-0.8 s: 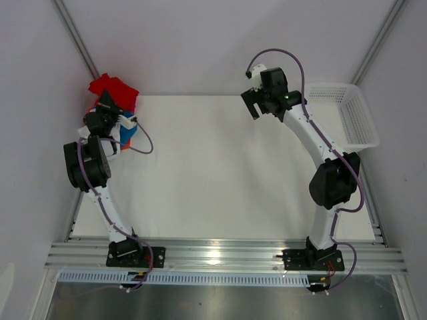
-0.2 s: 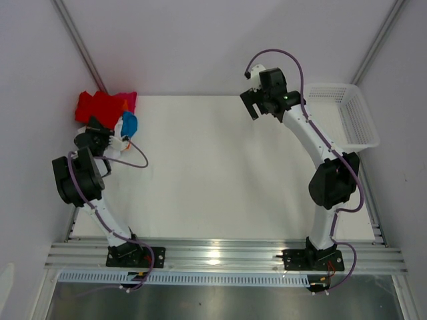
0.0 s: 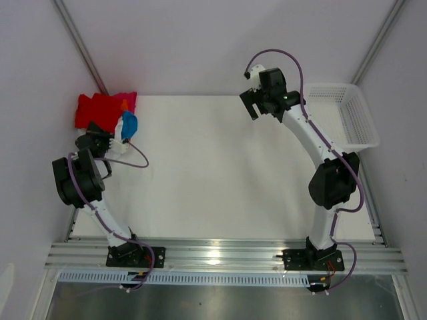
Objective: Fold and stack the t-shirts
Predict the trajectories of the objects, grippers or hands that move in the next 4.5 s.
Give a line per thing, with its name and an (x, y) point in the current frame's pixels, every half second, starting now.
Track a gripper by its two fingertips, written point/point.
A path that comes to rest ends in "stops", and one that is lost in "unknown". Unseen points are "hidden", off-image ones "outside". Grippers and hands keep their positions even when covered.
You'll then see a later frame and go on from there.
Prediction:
red t-shirt: (99, 112) (97, 113) (101, 111) (101, 111) (101, 118) (96, 121) (97, 121) (98, 122) (98, 127) (98, 131)
robot's left gripper: (93, 123)/(93, 123) (93, 113)/(96, 129) (99, 70)/(113, 84) (78, 37)/(95, 50) (90, 100)/(94, 117) (71, 122)/(81, 140) (82, 80)/(93, 96) (71, 56)/(81, 70) (94, 89)/(96, 104) (82, 81)/(97, 95)
robot's right gripper: (254, 111)/(273, 99) (253, 112)/(273, 100) (249, 115)/(268, 103) (249, 115)/(268, 102) (253, 116)/(272, 104) (253, 117)/(272, 105) (252, 117)/(271, 105) (253, 118)/(272, 106) (257, 117)/(277, 106) (254, 118)/(273, 108)

